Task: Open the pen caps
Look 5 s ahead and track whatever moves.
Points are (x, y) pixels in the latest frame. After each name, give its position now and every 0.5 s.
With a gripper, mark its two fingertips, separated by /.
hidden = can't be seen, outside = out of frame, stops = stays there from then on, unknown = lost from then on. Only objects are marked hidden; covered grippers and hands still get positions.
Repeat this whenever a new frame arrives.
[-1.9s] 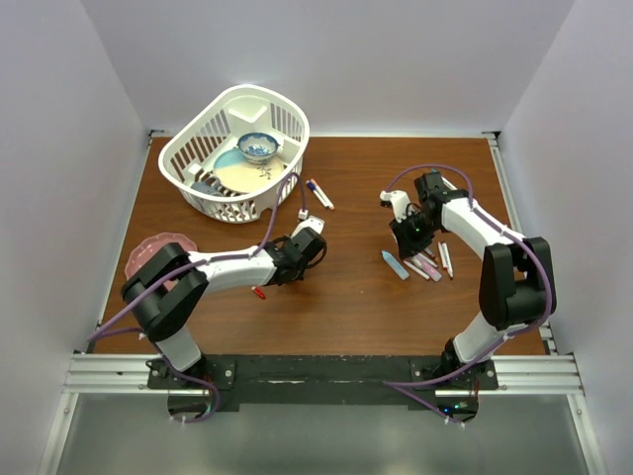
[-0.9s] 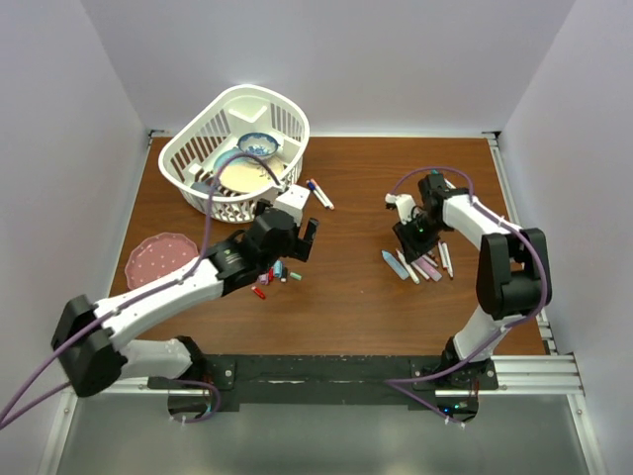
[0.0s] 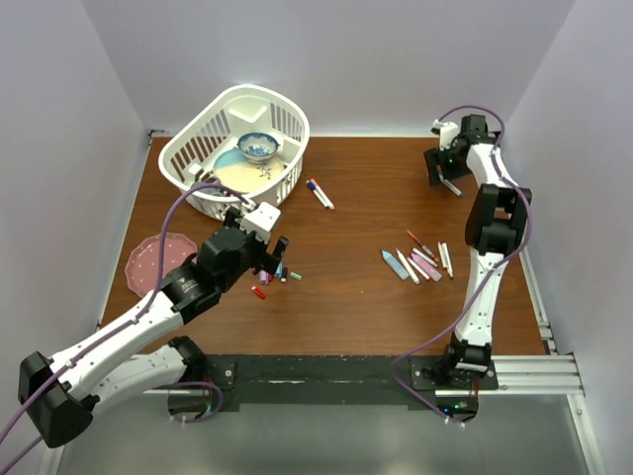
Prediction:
white marker with teal tip: (448, 184) (448, 184) (434, 202) (412, 219) (387, 233) (384, 235) (382, 237) (380, 238) (372, 238) (384, 238) (405, 248)
teal cap: hidden (434, 173) (425, 187) (403, 200) (376, 211) hidden hidden hidden hidden hidden hidden
robot's left gripper: (251, 226)/(282, 245) (249, 224)/(279, 242) (255, 226)/(285, 245) (297, 241)/(318, 244) (352, 210)/(369, 210) (366, 209)/(381, 209) (377, 209)/(379, 209) (380, 210)/(382, 210) (362, 181)/(364, 181) (294, 108)/(296, 108) (294, 247)/(297, 248)
robot's right gripper: (431, 184)/(452, 177) (440, 183)/(448, 181) (436, 209)/(437, 209) (401, 210)/(401, 210) (383, 228)/(383, 228) (381, 228)/(382, 228) (378, 231)/(378, 230) (373, 236)/(375, 232) (360, 224)/(360, 222) (369, 242)/(370, 241) (403, 250)/(405, 248)

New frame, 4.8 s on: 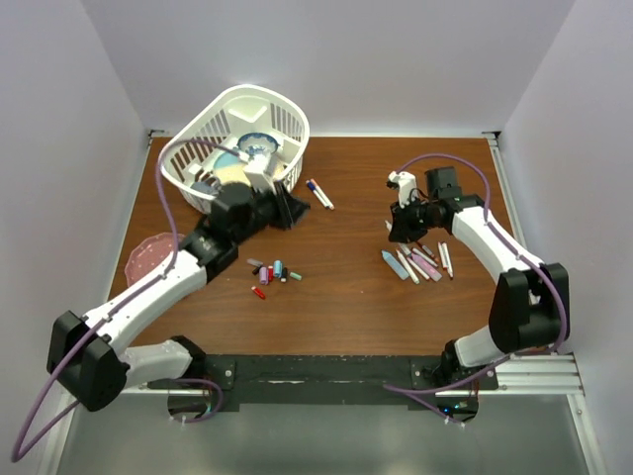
white marker with teal tip: (397, 238) (409, 256) (411, 264) stops
teal cap: hidden hidden hidden (310, 248) (313, 235) (313, 237) (313, 237) (313, 237) (313, 237) hidden hidden
white marker with peach tip: (323, 195) (323, 195) (323, 195) (323, 195) (323, 195) (324, 195) (328, 193) (343, 196) (374, 210) (357, 225) (356, 227)
peach cap: (314, 182) (314, 182) (314, 182) (314, 182) (314, 182) (314, 182) (316, 182) (330, 185) (365, 194) (345, 208) hidden
robot's left gripper: (305, 204)/(307, 204) (291, 253)/(294, 254) (290, 254)/(294, 255) (286, 248)/(297, 251) (257, 206)/(287, 218) (229, 221)/(262, 235) (228, 219)/(260, 233) (228, 219)/(260, 233) (236, 222)/(268, 236) (294, 230)/(315, 231) (327, 212)/(345, 207)
robot's right gripper: (391, 239)/(393, 237) (408, 254)/(412, 251) (406, 257)/(413, 253) (392, 252)/(399, 246) (353, 211)/(362, 207) (324, 197)/(337, 192) (326, 196)/(336, 193) (344, 197)/(348, 196) (378, 218)/(380, 217) (363, 235)/(364, 234) (358, 233)/(358, 232)

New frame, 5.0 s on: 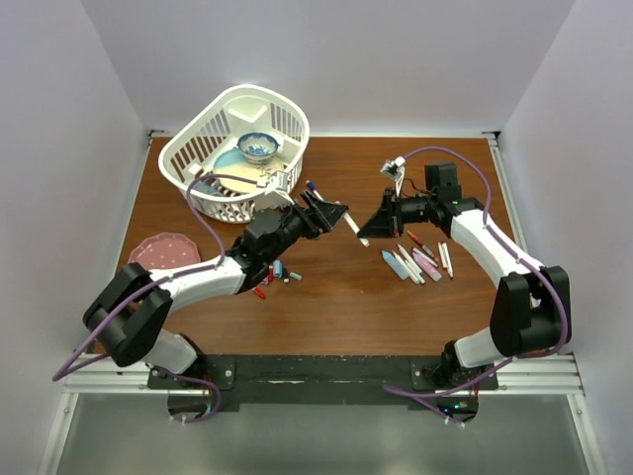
white marker with peach tip: (356, 227) (357, 228) (358, 230) (363, 239) (352, 228) (372, 232) (405, 238) (416, 247) (420, 256) (421, 267) (421, 268)
peach cap: hidden hidden hidden hidden (329, 160) hidden hidden hidden hidden (297, 261) (297, 261)
robot's left gripper: (331, 211)/(347, 206) (338, 202)/(347, 199) (349, 202)/(350, 202) (361, 211)/(362, 211) (328, 156)/(329, 156) (299, 158)/(301, 159) (300, 255)/(302, 256) (298, 258)/(301, 259) (292, 256)/(301, 260) (282, 220)/(308, 230) (250, 219)/(281, 234)
robot's right gripper: (358, 234)/(358, 233) (358, 234)/(358, 233) (357, 235)/(358, 233) (354, 238)/(354, 238) (345, 232)/(345, 231) (368, 235)/(369, 234) (401, 240)/(403, 238) (414, 249)/(416, 248) (419, 258)/(421, 257) (417, 266)/(423, 262) (395, 244)/(402, 239)

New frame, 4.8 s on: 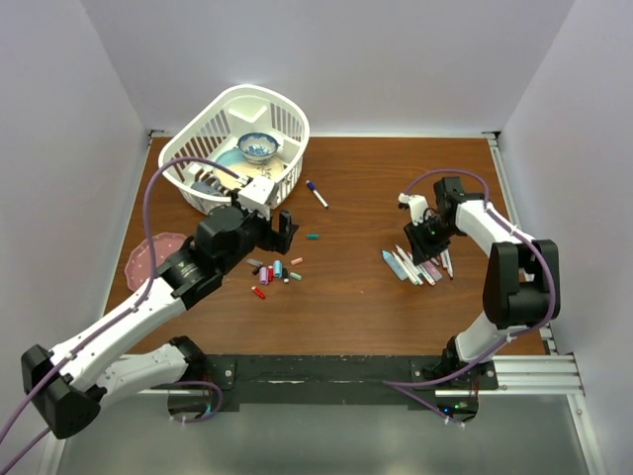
white marker with dark blue tip: (318, 197) (318, 197) (318, 197) (320, 195) (331, 202) (354, 213) (357, 221) (355, 223) (355, 224) (359, 234) (357, 242)
dark blue cap: (310, 185) (310, 185) (310, 185) (312, 184) (322, 190) (343, 199) (345, 205) (343, 209) (344, 211) (350, 218) (336, 198)
robot's left gripper: (269, 210)/(297, 224) (236, 223)/(268, 237) (229, 221)/(261, 233) (229, 220)/(261, 232) (229, 220)/(261, 232) (242, 218)/(273, 229) (306, 214)/(326, 211) (330, 203)/(345, 198) (345, 201)/(346, 201) (353, 207)/(354, 207) (355, 210)/(356, 210)
robot's right gripper: (414, 264)/(420, 260) (351, 226)/(361, 217) (324, 204)/(339, 198) (320, 202)/(330, 198) (332, 204)/(333, 203) (366, 220)/(367, 219) (362, 232)/(362, 231) (362, 233)/(362, 232) (362, 233)/(362, 233) (358, 239)/(359, 233) (352, 235)/(352, 235)

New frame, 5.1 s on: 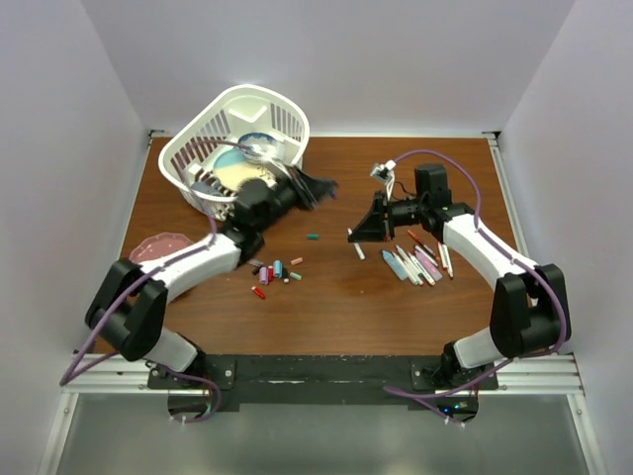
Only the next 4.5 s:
white marker with dark blue tip: (356, 243) (368, 250) (405, 243) (422, 251) (426, 255) stops
dark blue cap: (332, 192) (253, 109) hidden hidden hidden hidden (282, 260) stops
robot's left gripper: (331, 180)/(333, 180) (271, 133)/(273, 132) (297, 245)/(299, 246) (297, 255)/(299, 256) (296, 248)/(298, 249) (285, 250)/(293, 252) (286, 242)/(300, 246) (259, 204)/(293, 216) (204, 201)/(245, 209) (195, 206)/(236, 214)
robot's right gripper: (348, 239)/(348, 238) (360, 238)/(361, 238) (401, 243)/(402, 243) (411, 258)/(416, 254) (411, 259)/(420, 252) (411, 258)/(420, 252) (411, 255)/(420, 249) (421, 237)/(434, 229) (434, 214)/(468, 199) (463, 185)/(506, 184)

